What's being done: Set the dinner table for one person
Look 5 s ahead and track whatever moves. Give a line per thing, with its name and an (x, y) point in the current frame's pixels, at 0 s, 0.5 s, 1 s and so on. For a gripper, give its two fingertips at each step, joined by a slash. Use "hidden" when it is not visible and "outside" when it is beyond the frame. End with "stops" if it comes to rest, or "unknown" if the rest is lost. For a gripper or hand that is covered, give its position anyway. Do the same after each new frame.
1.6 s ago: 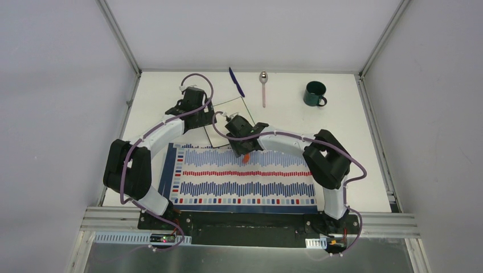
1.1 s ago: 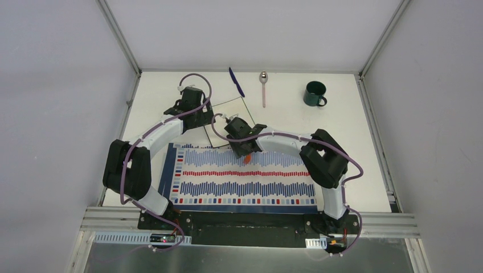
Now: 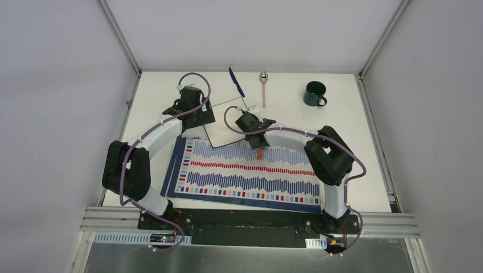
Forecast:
white square plate: (229, 122) (229, 122) (229, 122) (229, 122) (229, 122) (229, 122) (229, 122) (228, 122) (226, 121) (229, 127) (231, 132)
orange plastic fork: (263, 145) (275, 143) stops
robot's right gripper: (259, 143)/(269, 139) (278, 134)/(282, 134) (280, 129)/(290, 127) (265, 133)/(275, 133) (265, 128)/(275, 132) (254, 125)/(262, 129) (247, 122)/(254, 127) (245, 126)/(247, 127) (245, 125)/(245, 125) (249, 130)/(249, 130) (251, 135)/(251, 135)

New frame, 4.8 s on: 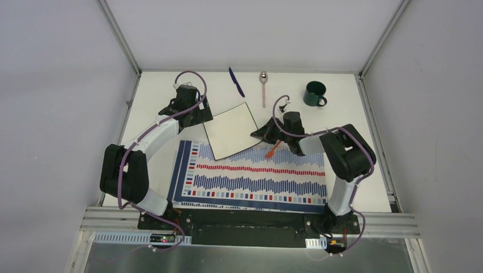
white square plate: (232, 131) (230, 133) (229, 134) (229, 133) (233, 145) (233, 154) (234, 164) (234, 169) stops
robot's left gripper: (194, 123)/(213, 115) (194, 123)/(213, 115) (194, 123)/(213, 115) (195, 123)/(213, 115) (195, 123)/(213, 115) (195, 123)/(213, 115) (196, 123)/(214, 115) (196, 123)/(214, 115) (195, 123)/(214, 115) (195, 123)/(213, 115) (207, 132)/(207, 132)
robot's right gripper: (252, 135)/(252, 135) (249, 138)/(249, 138) (248, 138)/(248, 138) (249, 137)/(249, 137) (255, 148)/(255, 148) (257, 164)/(257, 164) (257, 170)/(257, 170) (253, 168)/(256, 171) (254, 161)/(263, 165) (272, 153)/(285, 157) (296, 157)/(296, 157)

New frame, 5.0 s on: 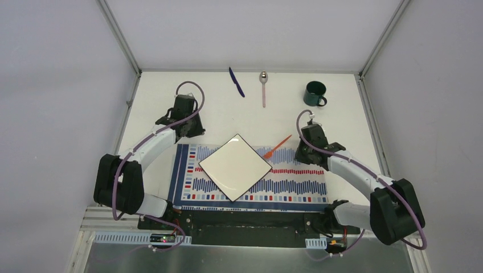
white square plate: (235, 167) (235, 167) (235, 167) (235, 167) (235, 167) (235, 167) (236, 167) (238, 164) (241, 158) (241, 153) (241, 152)
blue and red patterned placemat: (248, 178) (248, 178) (248, 178) (248, 178) (248, 178) (248, 178) (248, 178) (249, 176) (251, 167) (253, 162) (253, 160)
orange plastic fork: (278, 147) (278, 147) (278, 147) (278, 147) (278, 147) (278, 147) (278, 147) (280, 145) (285, 140) (285, 133) (285, 130)
robot's left gripper: (207, 131)/(207, 131) (205, 142)/(205, 142) (199, 154)/(199, 154) (201, 157)/(201, 157) (203, 156)/(203, 156) (204, 156)/(204, 156) (204, 156)/(204, 156) (207, 151)/(207, 151) (211, 142)/(211, 142) (207, 136)/(207, 136) (205, 131)/(205, 131)
robot's right gripper: (296, 158)/(296, 158) (304, 151)/(304, 151) (303, 148)/(303, 148) (302, 150)/(302, 150) (301, 153)/(301, 153) (300, 153)/(300, 153) (300, 153)/(300, 153) (300, 153)/(300, 153) (298, 140)/(298, 140) (297, 131)/(297, 131) (297, 127)/(297, 127)

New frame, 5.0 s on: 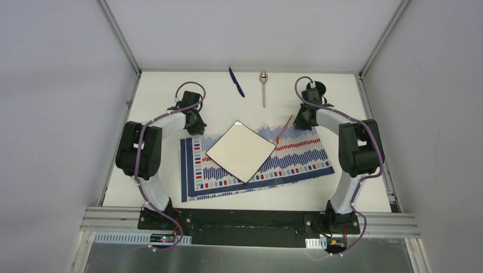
robot's left gripper: (205, 131)/(205, 131) (203, 119)/(203, 119) (175, 103)/(175, 103) (165, 108)/(165, 108) (161, 110)/(161, 110) (161, 107)/(161, 107) (159, 108)/(159, 108) stops
robot's right gripper: (297, 127)/(297, 127) (297, 125)/(302, 128) (267, 115)/(278, 116) (219, 169)/(227, 165) (189, 205)/(195, 199) (183, 209)/(189, 203) (180, 211)/(185, 206) (177, 210)/(182, 206) (175, 210)/(179, 207) (175, 214)/(179, 210) (177, 214)/(180, 210)

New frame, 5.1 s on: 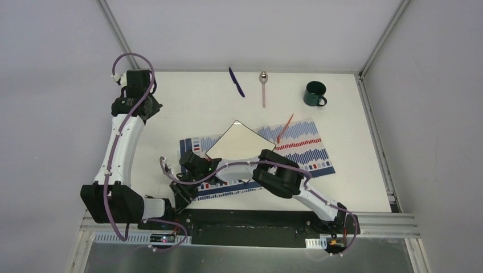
dark brown fork: (177, 224) (175, 223) (172, 218) (174, 196) (194, 172) (213, 152) (230, 154) (238, 156) stops
robot's left gripper: (156, 108)/(156, 108) (156, 108)/(156, 108) (156, 108)/(156, 108) (158, 108)/(158, 108) (158, 108)/(158, 108) (161, 107)/(161, 107) (165, 108)/(165, 108) (169, 111)/(169, 111) (195, 120)/(195, 120) (200, 135)/(206, 131) (203, 135)/(207, 132)
robot's right gripper: (177, 214)/(180, 210) (178, 212)/(178, 212) (180, 211)/(180, 211) (189, 208)/(189, 208) (206, 183)/(206, 183) (221, 164)/(221, 164) (237, 170)/(237, 170) (240, 170)/(246, 169) (247, 137)/(259, 137) (297, 127)/(310, 132) (316, 127)/(328, 134)

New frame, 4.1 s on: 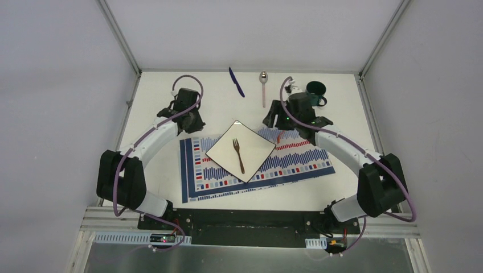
white square plate: (241, 152) (241, 152) (241, 152) (241, 152) (241, 152) (246, 150) (250, 149) stops
blue and red patterned placemat: (253, 159) (253, 159) (253, 159) (253, 159) (254, 159) (258, 159) (261, 158) stops
orange plastic fork: (285, 129) (285, 129) (285, 129) (285, 129) (287, 129) (295, 131) (300, 133) stops
dark brown fork: (239, 156) (239, 156) (239, 156) (239, 156) (239, 156) (243, 155) (247, 154) stops
robot's left gripper: (202, 126)/(203, 126) (201, 135)/(207, 132) (203, 133)/(207, 131) (204, 134)/(208, 131) (204, 133)/(208, 131) (204, 133)/(207, 131) (205, 133)/(206, 132) (207, 137)/(209, 136) (208, 135)/(210, 134) stops
robot's right gripper: (263, 122)/(275, 123) (305, 130)/(318, 135) (314, 128)/(325, 135) (305, 123)/(311, 129) (311, 127)/(311, 127) (319, 133)/(319, 133) (325, 135)/(325, 135) stops

